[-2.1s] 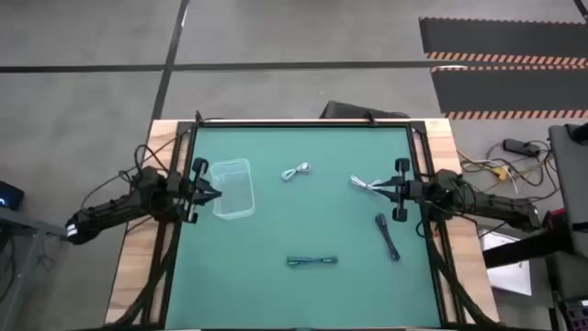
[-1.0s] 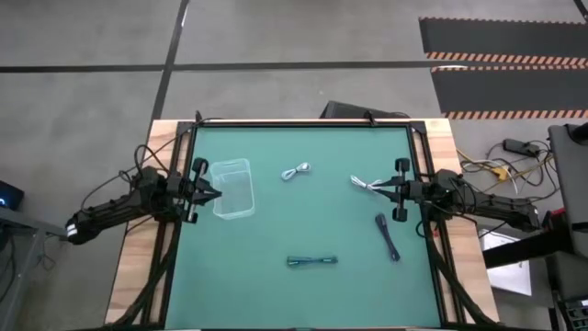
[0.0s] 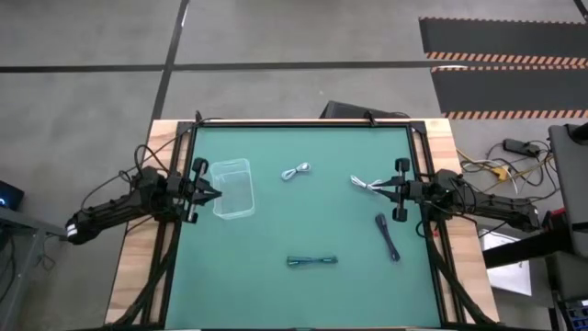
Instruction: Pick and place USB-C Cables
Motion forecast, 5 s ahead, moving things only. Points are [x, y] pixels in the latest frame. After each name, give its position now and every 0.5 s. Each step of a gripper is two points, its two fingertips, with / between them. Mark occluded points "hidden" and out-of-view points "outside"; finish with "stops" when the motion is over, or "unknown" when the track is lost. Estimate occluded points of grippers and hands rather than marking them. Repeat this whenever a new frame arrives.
robot's left gripper: [223, 195]/[223, 195] [223, 195]/[223, 195] [223, 195]/[223, 195] [220, 192]/[220, 192] [189, 185]/[189, 185] [187, 182]/[187, 182] [187, 182]/[187, 182] [188, 176]/[188, 176] stops
robot's right gripper: [370, 190]/[370, 190] [370, 189]/[370, 188] [371, 186]/[371, 186] [372, 184]/[372, 184] [382, 174]/[382, 173] [370, 169]/[370, 168] [366, 167]/[367, 167] [372, 178]/[372, 178] [365, 179]/[366, 179] [357, 184]/[363, 178] [359, 186]/[365, 181]

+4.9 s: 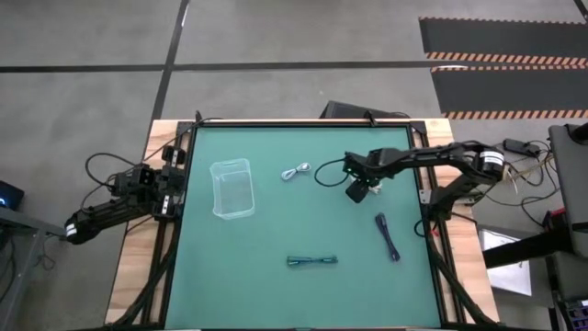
white coiled cable: [366, 185] [366, 185] [358, 180] [327, 177] [301, 182] [298, 186] [300, 186] [301, 186] [300, 184] stops
robot's left gripper: [188, 176]/[188, 176] [189, 176]/[189, 176] [196, 177]/[196, 177] [215, 176]/[215, 176] [226, 170]/[226, 170] [240, 171]/[240, 171] [266, 182]/[266, 182] [289, 186]/[289, 186] [293, 178]/[292, 186] [302, 175]/[301, 186] [303, 177]/[303, 184]
robot's right gripper: [359, 186]/[365, 180] [361, 186]/[363, 184] [354, 179]/[354, 179] [316, 175]/[316, 174] [298, 184]/[298, 183] [293, 188]/[293, 187] [298, 188]/[298, 187] [299, 189]/[299, 188] [299, 187]/[299, 187] [298, 184]/[298, 183] [298, 182]/[298, 182]

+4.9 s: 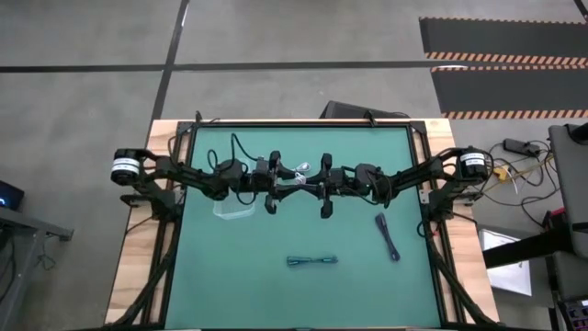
white coiled cable: [300, 181] [300, 181] [296, 181] [281, 176] [249, 176] [229, 183] [229, 186] stops
robot's left gripper: [303, 176]/[303, 185] [303, 180]/[303, 181] [303, 180]/[303, 181] [287, 172]/[288, 173] [258, 169]/[259, 170] [237, 182]/[238, 182] [237, 177]/[238, 177] [242, 175]/[243, 175] [242, 176]/[243, 176] stops
robot's right gripper: [298, 183]/[298, 182] [298, 183]/[298, 181] [298, 186]/[298, 176] [306, 184]/[307, 175] [322, 182]/[323, 172] [327, 181]/[328, 171] [330, 179]/[331, 169] [343, 176]/[344, 167] stops

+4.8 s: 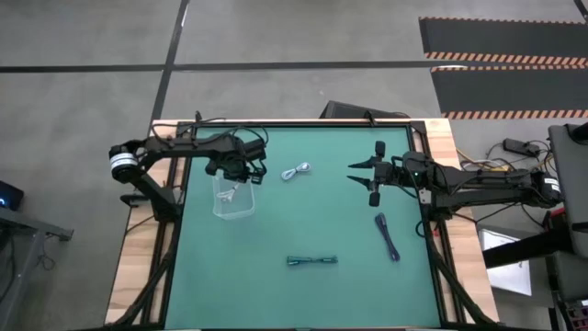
robot's left gripper: [241, 180]/[242, 180] [242, 180]/[243, 180] [241, 178]/[242, 178] [240, 178]/[241, 178] [240, 181]/[241, 181] [240, 182]/[241, 183] [240, 182]/[242, 183] [242, 183]/[247, 184] [244, 169]/[249, 171] [266, 163]/[269, 167] [275, 173]/[277, 179]
robot's right gripper: [348, 174]/[348, 167] [348, 174]/[348, 167] [348, 174]/[348, 167] [348, 174]/[348, 167] [348, 174]/[348, 167] [348, 174]/[348, 167] [348, 175]/[348, 167] [348, 175]/[348, 167] [348, 174]/[348, 167] [347, 173]/[348, 166] [342, 201]/[341, 195]

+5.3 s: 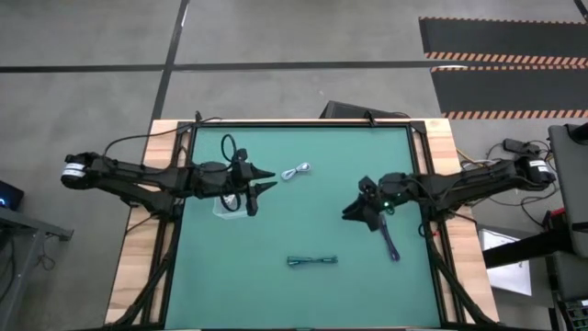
dark purple coiled cable: [388, 236] [388, 236] [388, 236] [388, 236] [388, 236] [388, 236] [388, 236] [387, 235] [385, 231] [381, 225] [364, 211]
robot's right gripper: [342, 217]/[342, 213] [358, 226]/[360, 223] [380, 232]/[384, 230] [382, 237]/[389, 232] [380, 238]/[387, 233] [382, 237]/[389, 231] [381, 238]/[388, 232] [381, 237]/[385, 234] [381, 235]/[382, 235] [376, 226]/[376, 225] [360, 208]/[360, 208]

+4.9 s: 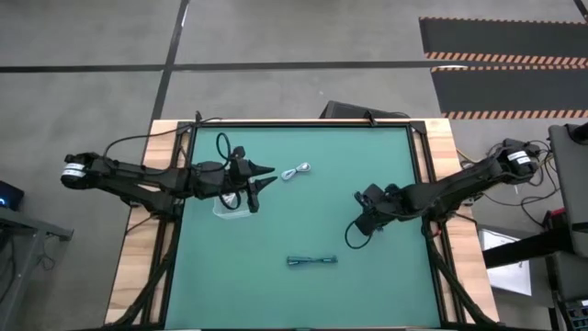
dark purple coiled cable: [369, 212] [342, 203] [322, 200] [312, 200] [310, 199] [310, 198] [309, 200] stops
robot's left gripper: [274, 169]/[276, 176] [276, 168]/[278, 174] [290, 182]/[291, 189] [301, 190]/[302, 196] [307, 194]/[307, 200] [309, 194]/[309, 200] [308, 189]/[309, 196] [310, 194]/[310, 200] [312, 196]/[312, 202] stops
robot's right gripper: [364, 211]/[365, 210] [337, 200]/[338, 200] [318, 198]/[318, 197] [307, 201]/[307, 200] [305, 197]/[305, 197] [305, 200]/[305, 199] [305, 202]/[305, 201] [304, 203]/[305, 203] [305, 204]/[305, 204] [305, 203]/[305, 201] [307, 206]/[307, 197]

